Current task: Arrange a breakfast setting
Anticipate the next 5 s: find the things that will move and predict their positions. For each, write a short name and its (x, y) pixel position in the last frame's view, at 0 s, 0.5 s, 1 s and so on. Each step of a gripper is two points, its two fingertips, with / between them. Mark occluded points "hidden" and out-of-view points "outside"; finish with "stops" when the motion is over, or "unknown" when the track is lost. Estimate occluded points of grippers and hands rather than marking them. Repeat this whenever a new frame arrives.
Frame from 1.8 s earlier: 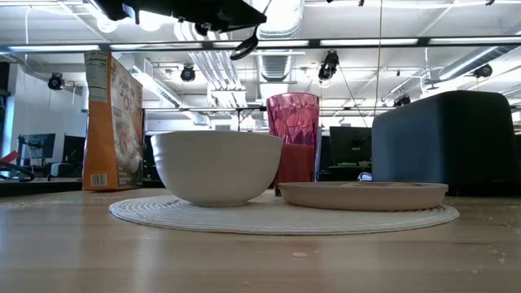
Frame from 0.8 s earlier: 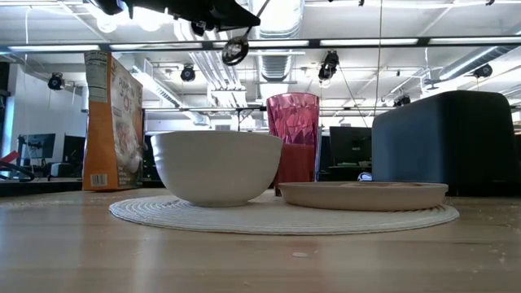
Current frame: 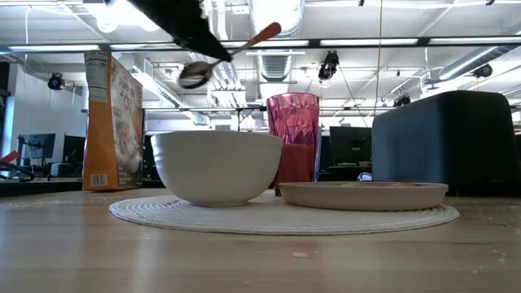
metal spoon with orange handle: (229, 56) (114, 59) (72, 88) (121, 128) (126, 151) (132, 172) (140, 183) (176, 201) stops
white bowl: (217, 168) (217, 168) (217, 168) (217, 168) (217, 168) (217, 168) (220, 168) (227, 168) stops
robot's left gripper: (232, 58)/(232, 58) (116, 67)/(116, 67) (73, 94)/(73, 94) (127, 127)/(127, 127) (133, 150)/(133, 150) (142, 169)/(142, 169) (150, 179)/(150, 179) (155, 189)/(147, 189) (146, 162)/(125, 162) (127, 131)/(106, 136) (154, 110)/(141, 117)
robot's right gripper: outside (341, 7)/(351, 16) (361, 8)/(368, 19) stops

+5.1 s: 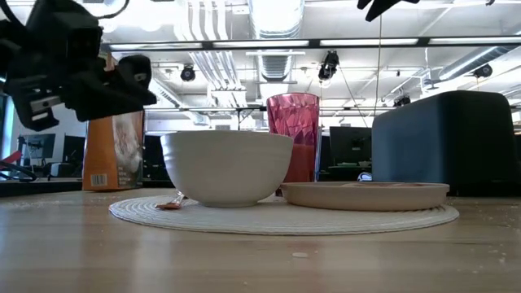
robot's left gripper: (156, 102)/(145, 107) (151, 125)/(144, 129) (131, 138)/(123, 142) (109, 123)/(100, 127) (111, 92)/(103, 95) (111, 66)/(105, 69) stops
robot's right gripper: (360, 9)/(367, 20) (360, 9)/(367, 20) (360, 9)/(367, 19) (360, 9)/(367, 19) (360, 9)/(367, 19) (359, 9)/(367, 19) (359, 8)/(366, 19) (344, 20)/(350, 34) (375, 46)/(373, 61) (414, 26)/(402, 44) (416, 21)/(404, 37)

